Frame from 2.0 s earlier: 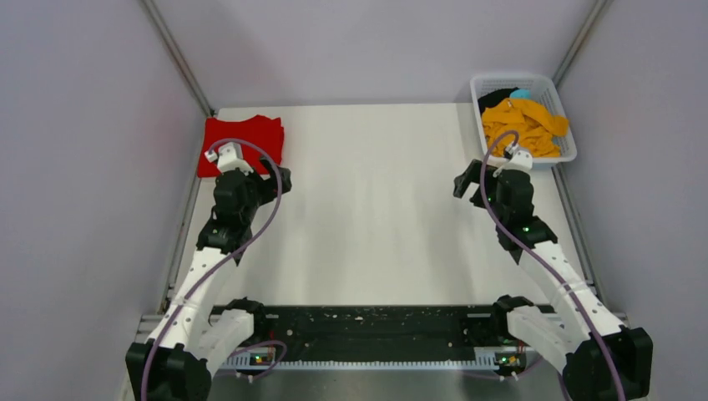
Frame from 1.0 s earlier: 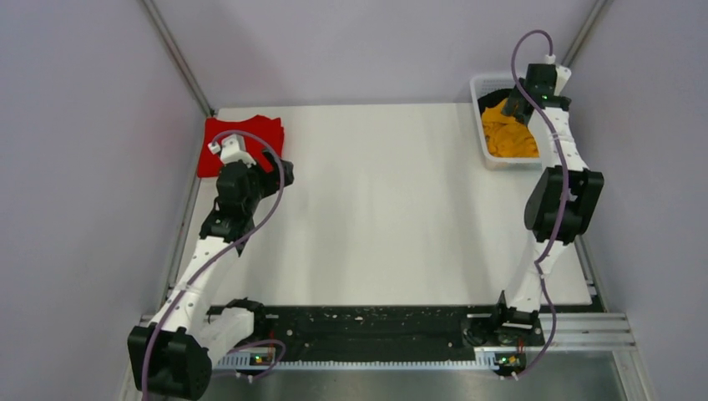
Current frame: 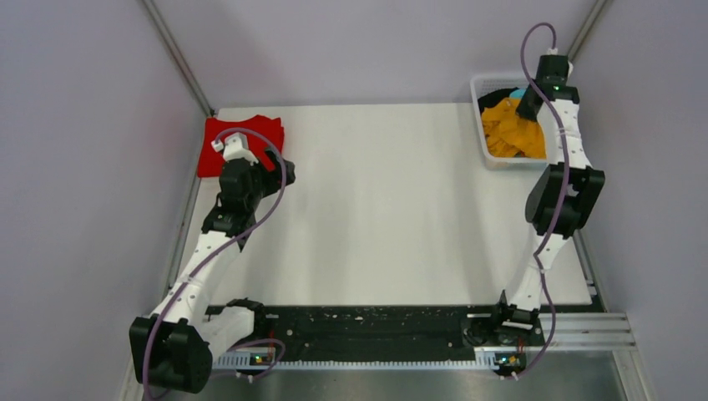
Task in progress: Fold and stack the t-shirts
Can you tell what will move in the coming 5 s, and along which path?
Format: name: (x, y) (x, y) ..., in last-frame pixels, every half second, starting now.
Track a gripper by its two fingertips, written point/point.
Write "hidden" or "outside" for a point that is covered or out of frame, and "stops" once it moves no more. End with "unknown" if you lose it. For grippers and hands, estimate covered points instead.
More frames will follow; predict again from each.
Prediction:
orange t-shirt: (521, 127) (446, 107) (365, 115) (371, 172) (374, 196) (374, 196) (376, 194) (373, 191) (384, 166) (407, 127) (407, 147)
robot's left gripper: (264, 176)/(291, 164) (265, 174)/(292, 162) (258, 174)/(285, 162) (261, 187)/(288, 174) (294, 226)/(321, 216) (312, 236)/(333, 229) (330, 223)/(330, 223) (320, 218)/(320, 218) (303, 177)/(303, 177) (237, 100)/(237, 100) (215, 99)/(215, 99)
robot's right gripper: (522, 116)/(522, 116) (477, 29)/(477, 29) (397, 42)/(398, 42) (417, 149)/(446, 158) (446, 166)/(478, 174) (443, 192)/(473, 198) (434, 186)/(457, 192) (429, 173)/(437, 175) (444, 149)/(445, 149) (494, 70)/(494, 70) (509, 69)/(509, 69)

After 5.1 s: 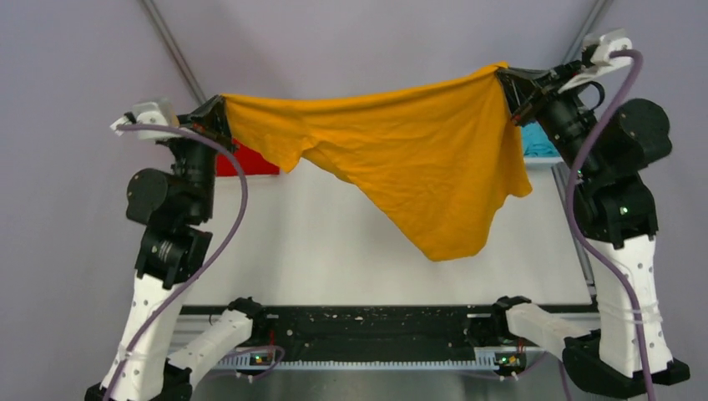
orange t-shirt: (407, 151) (401, 193) stops
robot's left gripper: (221, 95)/(221, 95) (261, 198)/(276, 192) (272, 180)/(298, 168) (273, 190)/(298, 178) (276, 206)/(293, 197) (280, 206)/(291, 200) (283, 203)/(288, 201) stops
robot's right gripper: (499, 67)/(500, 67) (420, 143)/(431, 143) (411, 139)/(441, 139) (426, 202)/(458, 205) (430, 212)/(461, 217) (432, 216)/(463, 221) (434, 217)/(465, 222) (423, 232)/(455, 232) (427, 282)/(455, 278) (426, 278)/(447, 277) (436, 276)/(454, 277)

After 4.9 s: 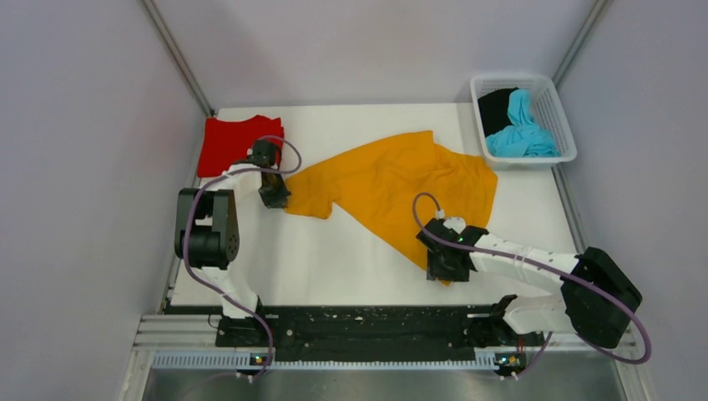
orange t-shirt: (404, 195) (404, 195) (404, 194) (371, 167) (338, 140) (318, 176) (333, 215) (373, 235) (376, 227) stops
robot's left gripper: (285, 206)/(285, 206) (285, 206)/(285, 206) (288, 202)/(288, 202) (282, 129)/(282, 129) (216, 63)/(216, 63) (112, 59)/(112, 59) (167, 36)/(167, 36) (292, 130)/(292, 130) (301, 130)/(301, 130) (298, 113)/(318, 104) (306, 135)/(328, 123)
robot's right gripper: (435, 276)/(453, 278) (438, 276)/(450, 277) (447, 269)/(447, 269) (461, 165)/(461, 165) (496, 102)/(497, 102) (534, 95)/(535, 95) (530, 104)/(531, 104) (478, 159)/(479, 159) (463, 159)/(463, 159) (453, 136)/(470, 138) (433, 150)/(463, 152)

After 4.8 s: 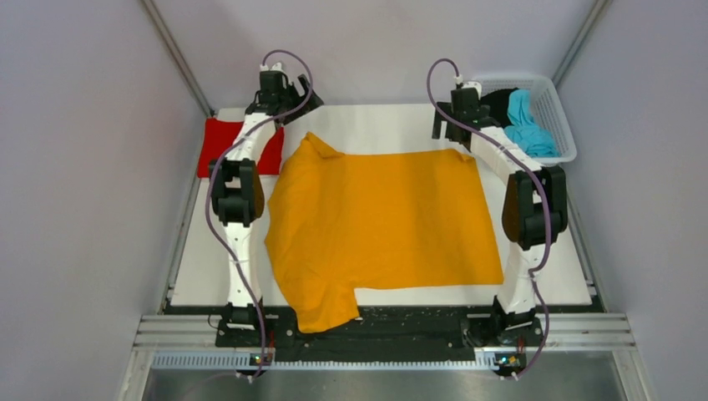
orange t-shirt: (376, 227) (376, 227) (376, 227) (376, 226) (375, 225) (375, 225) (375, 225) (375, 225) (375, 222) (372, 207) (371, 198)
robot's left gripper: (302, 115)/(323, 103) (320, 158)/(341, 146) (322, 162)/(343, 148) (327, 149)/(347, 134) (340, 126)/(358, 113) (314, 116)/(339, 106) (306, 160)/(332, 150) (306, 166)/(331, 157) (305, 164)/(330, 155) (307, 146)/(330, 134) (312, 134)/(331, 120)
robot's right gripper: (440, 133)/(470, 135) (423, 181)/(453, 182) (424, 184)/(453, 186) (427, 188)/(456, 189) (430, 184)/(459, 185) (427, 164)/(456, 167) (432, 153)/(460, 154) (433, 158)/(462, 157) (431, 175)/(460, 176) (429, 155)/(457, 158) (431, 150)/(459, 153)

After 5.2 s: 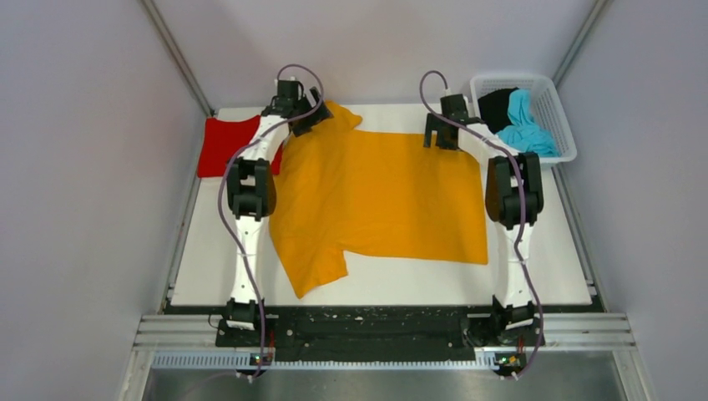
robot's left gripper: (311, 129)/(331, 115) (291, 126)/(316, 114) (287, 258)/(316, 246) (282, 289)/(297, 280) (291, 293)/(303, 287) (303, 290)/(303, 290) (295, 294)/(295, 294) (295, 302)/(295, 302) (299, 297)/(299, 297) (310, 278)/(310, 278) (319, 227)/(319, 227)
robot's right gripper: (429, 146)/(456, 148) (430, 157)/(461, 160) (448, 198)/(480, 205) (449, 200)/(480, 209) (452, 199)/(483, 209) (458, 205)/(491, 216) (473, 235)/(502, 255) (474, 254)/(497, 276) (478, 255)/(486, 264) (480, 258)/(480, 258) (475, 238)/(475, 238)

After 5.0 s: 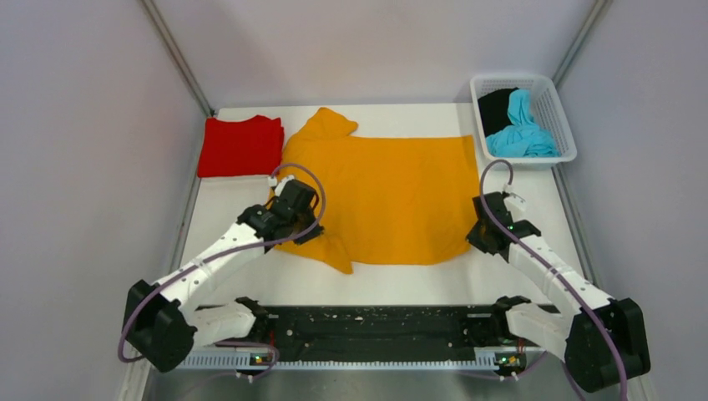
orange t-shirt: (373, 196) (373, 183) (373, 179) (373, 177) (373, 177) (373, 177) (375, 190) (381, 221) (381, 236) (378, 240) (377, 241)
robot's left gripper: (320, 232)/(320, 232) (309, 185)/(309, 185) (303, 167)/(303, 167) (303, 155)/(303, 155) (294, 154)/(320, 142) (302, 194)/(327, 182) (300, 222)/(323, 207) (309, 255)/(332, 239) (293, 278)/(316, 259) (284, 253)/(311, 236) (283, 178)/(313, 168)
robot's right gripper: (475, 240)/(475, 240) (478, 217)/(478, 217) (476, 203)/(477, 203) (477, 195)/(478, 196) (464, 177)/(492, 193) (420, 199)/(449, 206) (425, 212)/(454, 220) (434, 248)/(464, 258) (437, 258)/(467, 271) (442, 248)/(472, 260) (448, 214)/(480, 225)

